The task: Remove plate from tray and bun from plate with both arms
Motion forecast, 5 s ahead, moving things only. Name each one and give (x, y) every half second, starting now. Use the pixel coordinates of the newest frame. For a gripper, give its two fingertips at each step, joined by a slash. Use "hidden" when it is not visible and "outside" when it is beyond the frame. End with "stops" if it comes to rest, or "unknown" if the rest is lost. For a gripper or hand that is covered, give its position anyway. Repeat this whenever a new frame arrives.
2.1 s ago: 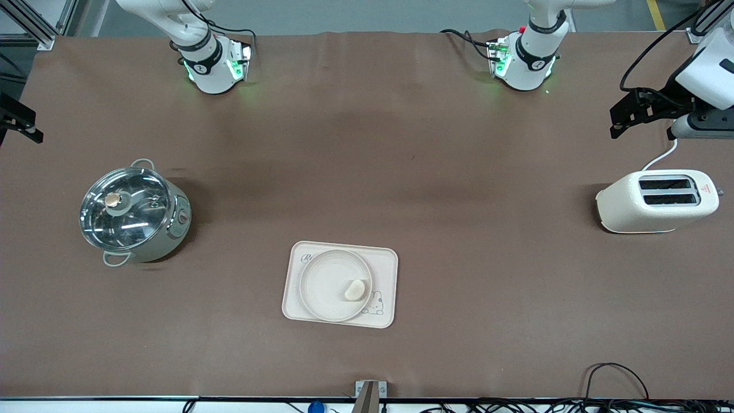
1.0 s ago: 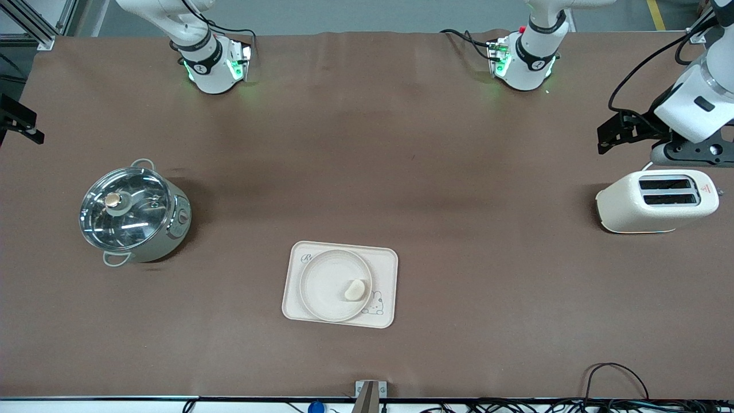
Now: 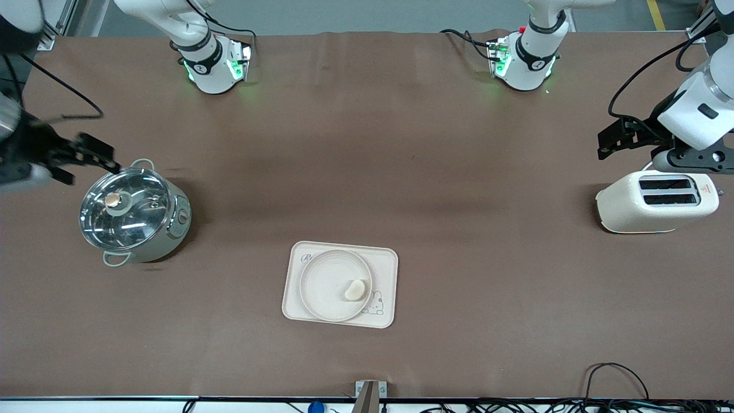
round cream plate: (336, 285) (336, 285) (336, 285) (336, 285) (336, 285) (336, 285) (338, 283) (340, 282) (342, 274) (349, 239) (353, 215)
small white bun: (354, 290) (354, 290) (354, 290) (354, 290) (354, 290) (354, 290) (356, 285) (359, 282) (363, 277) (370, 239) (373, 214)
robot's right gripper: (77, 182)/(120, 173) (168, 233)/(203, 227) (236, 246)/(267, 241) (273, 255)/(301, 258) (288, 263)/(311, 267) (295, 270)/(308, 273) (301, 272)/(309, 274) (307, 274)/(308, 274) (309, 272)/(310, 272) (315, 231)/(317, 231) (321, 207)/(323, 207)

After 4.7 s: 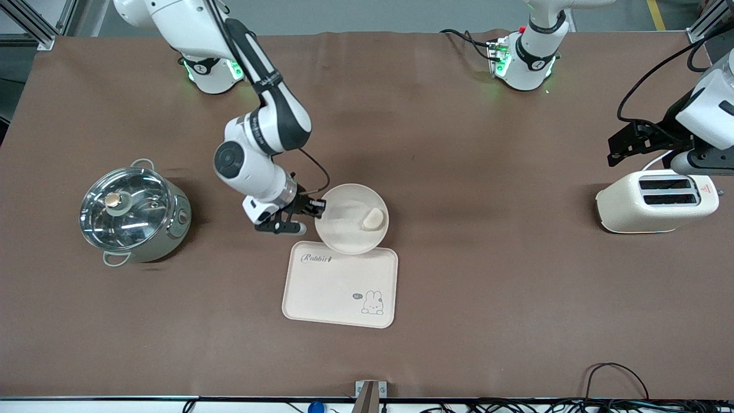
round cream plate: (352, 219) (353, 212) (355, 204) stops
small white bun: (373, 218) (373, 212) (374, 204) (375, 200) (375, 200) hidden hidden hidden hidden hidden hidden
robot's left gripper: (612, 163)/(662, 164) (609, 162)/(660, 164) (583, 167)/(631, 170) (490, 192)/(532, 192) (426, 205)/(463, 199) (370, 206)/(400, 195) (365, 210)/(389, 192) (366, 211)/(386, 194) (368, 212)/(385, 197) (369, 210)/(381, 200) (366, 210)/(375, 203)
robot's right gripper: (318, 216)/(319, 216) (321, 207)/(323, 207) (322, 202)/(324, 202) (320, 198)/(329, 198) (304, 194)/(331, 195) (208, 217)/(244, 218) (127, 187)/(171, 190) (49, 133)/(97, 136) (22, 113)/(72, 117) (10, 113)/(60, 117) (15, 112)/(65, 114)

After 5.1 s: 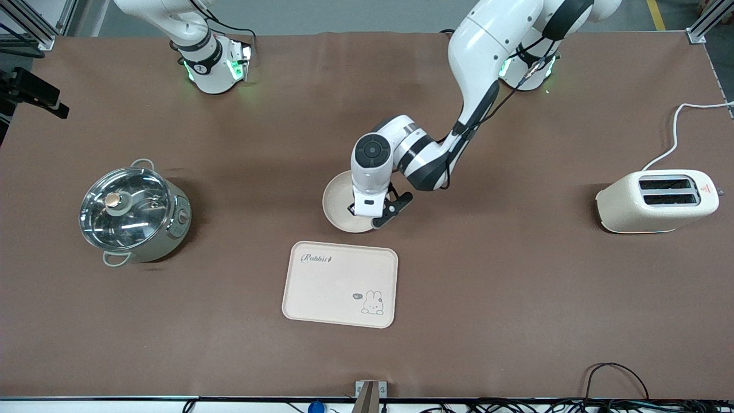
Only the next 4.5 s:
robot's left gripper: (364, 210)/(373, 203) (389, 226)/(399, 218) (466, 253)/(478, 246) (518, 265)/(530, 259) (518, 280)/(530, 274) (512, 289)/(534, 278) (525, 297)/(556, 282) (576, 251)/(620, 243) (603, 176)/(654, 171) (603, 149)/(654, 147)
robot's right gripper: (15, 111)/(66, 114) (16, 111)/(67, 114) (17, 111)/(67, 114) (19, 112)/(69, 114) (22, 112)/(72, 114) (24, 114)/(75, 116) (27, 118)/(78, 118) (36, 118)/(86, 117) (33, 117)/(84, 117) (33, 124)/(80, 126)

